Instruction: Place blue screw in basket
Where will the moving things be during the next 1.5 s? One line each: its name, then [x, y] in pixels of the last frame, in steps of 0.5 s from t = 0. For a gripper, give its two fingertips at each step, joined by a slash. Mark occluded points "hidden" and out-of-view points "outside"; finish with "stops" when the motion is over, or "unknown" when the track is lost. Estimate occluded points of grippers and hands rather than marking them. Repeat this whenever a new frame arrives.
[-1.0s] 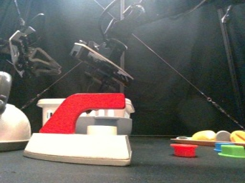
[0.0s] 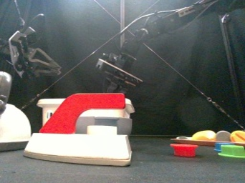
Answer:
right gripper: [104, 106]/[107, 107] [107, 109]/[110, 109] [110, 110]/[113, 111] [110, 110]/[113, 111]

